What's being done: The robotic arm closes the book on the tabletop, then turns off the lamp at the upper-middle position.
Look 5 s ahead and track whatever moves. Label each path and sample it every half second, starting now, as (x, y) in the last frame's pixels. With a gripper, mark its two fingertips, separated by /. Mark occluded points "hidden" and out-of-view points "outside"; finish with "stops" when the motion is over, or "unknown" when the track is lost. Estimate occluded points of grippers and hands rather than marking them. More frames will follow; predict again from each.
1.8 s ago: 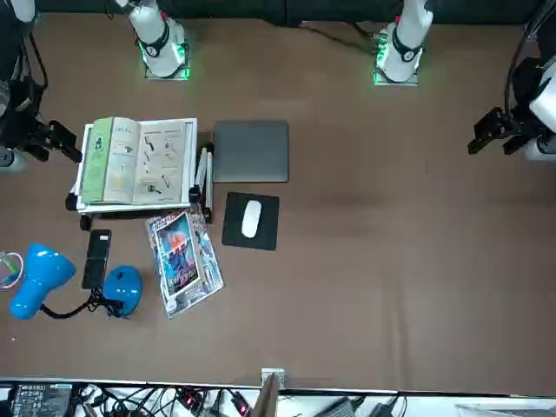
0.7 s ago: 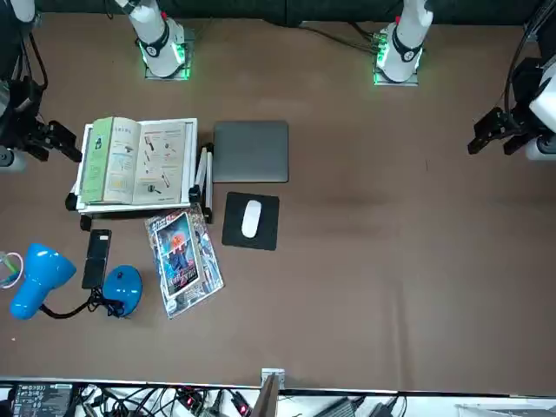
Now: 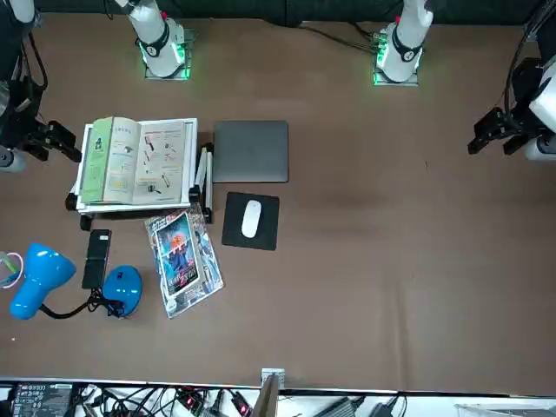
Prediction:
left gripper: (82, 155)/(79, 162) (78, 146)/(76, 153) (62, 136)/(60, 142) (51, 127)/(50, 133) (59, 133)/(57, 139) (70, 147)/(69, 153) (76, 150)/(74, 157) (81, 154)/(80, 161) (87, 157)/(85, 165) (89, 158)/(87, 166) (92, 157)/(88, 165)

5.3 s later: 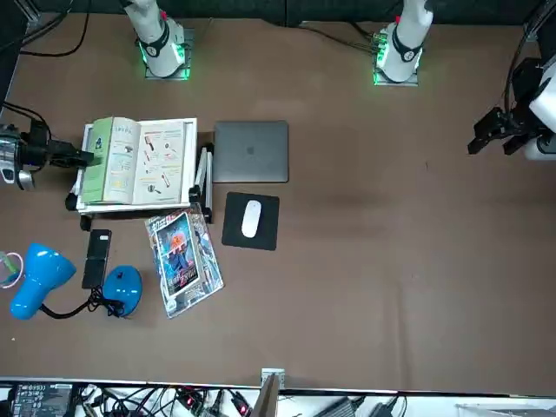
colorful paperback book: (134, 162) (134, 161) (133, 160) (131, 159) (133, 158) (140, 156) (148, 157) (157, 161) stops
left gripper: (94, 155)/(89, 163) (96, 151)/(95, 157) (96, 148)/(94, 154) (94, 144)/(92, 149) (99, 144)/(97, 149) (115, 148)/(113, 153) (133, 152)/(132, 156) (157, 156)/(156, 160) (176, 163)/(176, 167) (187, 166)/(186, 170) (180, 162)/(178, 166)

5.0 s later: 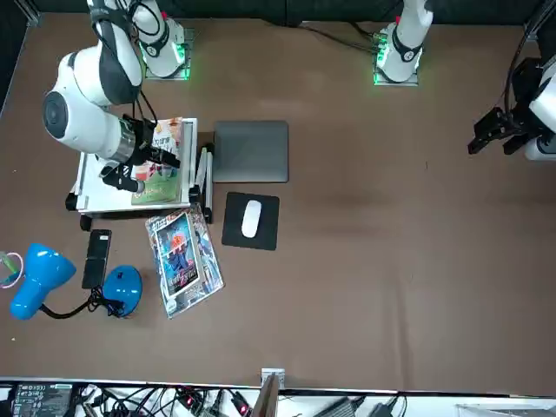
left gripper: (180, 162)/(178, 166) (176, 164)/(174, 168) (175, 165)/(173, 170) (163, 171)/(161, 175) (149, 183)/(146, 187) (142, 195)/(138, 198) (137, 211)/(134, 213) (137, 224)/(133, 226) (140, 240)/(137, 242) (143, 255)/(139, 256) (140, 261)/(136, 263)

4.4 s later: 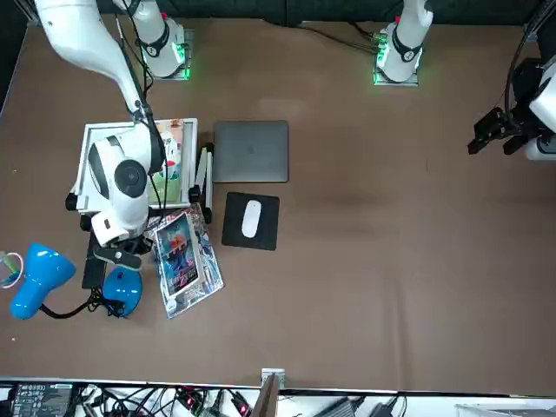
left gripper: (143, 254)/(140, 255) (140, 260)/(137, 262) (137, 267)/(134, 268) (134, 272)/(131, 274) (132, 275)/(129, 277) (129, 277)/(125, 279) (129, 277)/(126, 279) stops

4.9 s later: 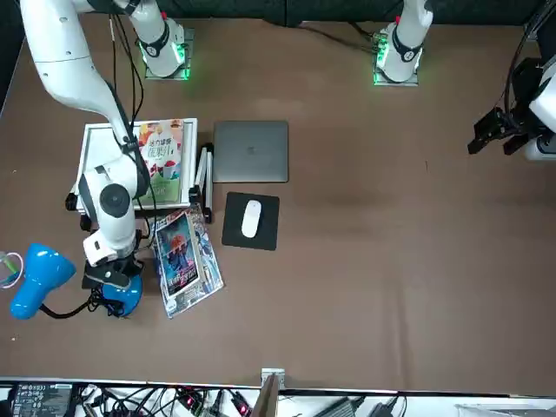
left gripper: (133, 275)/(129, 276) (132, 274)/(128, 275) (130, 273)/(127, 274) (129, 272)/(126, 274) (129, 271)/(125, 273) (129, 271)/(125, 273) (132, 265)/(129, 267) (134, 263)/(131, 265) (134, 262)/(131, 264) (143, 253)/(140, 255) (152, 245)/(148, 247)

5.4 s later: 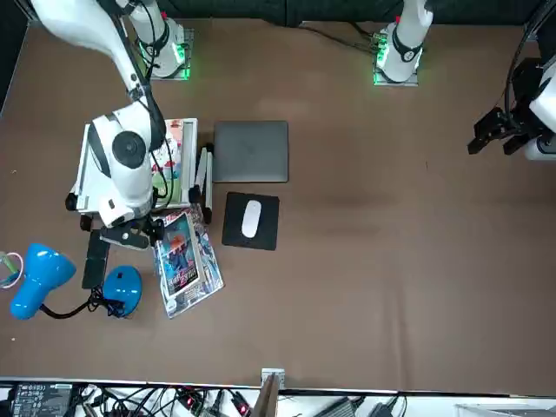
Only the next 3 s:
left gripper: (159, 238)/(156, 241) (155, 206)/(152, 209) (141, 175)/(138, 180) (107, 148)/(104, 153) (77, 125)/(74, 131) (70, 126)/(68, 133) (75, 129)/(71, 136)

